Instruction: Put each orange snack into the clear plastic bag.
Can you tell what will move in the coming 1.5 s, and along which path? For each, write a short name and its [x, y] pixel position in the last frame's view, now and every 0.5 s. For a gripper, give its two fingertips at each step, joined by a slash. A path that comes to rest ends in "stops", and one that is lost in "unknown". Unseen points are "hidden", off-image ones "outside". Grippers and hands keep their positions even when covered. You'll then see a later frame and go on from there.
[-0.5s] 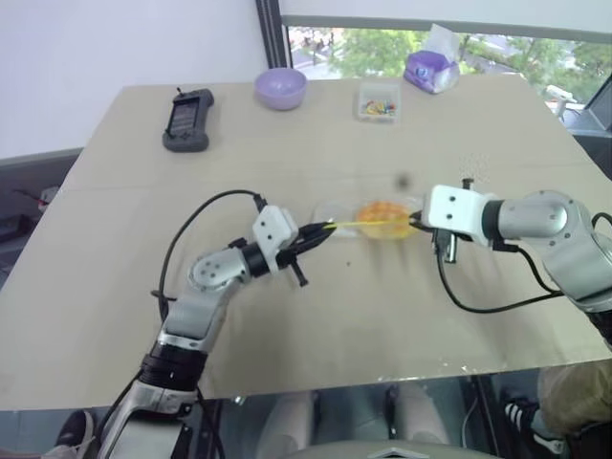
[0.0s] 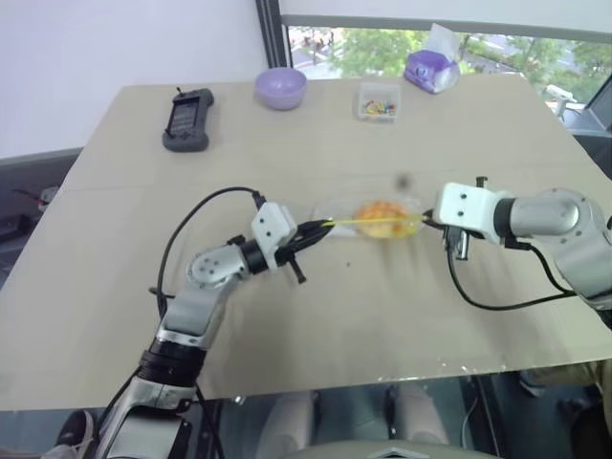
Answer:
clear plastic bag with yellow zipper: [370, 217] [353, 140] [361, 206] [361, 218]
round orange snack: [383, 219] [367, 153] [369, 204] [368, 208]
left gripper: [333, 221]/[335, 225] [306, 98]/[309, 102] [319, 223]/[321, 227] [291, 214]/[303, 229]
right gripper: [422, 214]/[421, 219] [422, 105]/[418, 112] [422, 206]/[421, 211] [443, 216]/[437, 238]

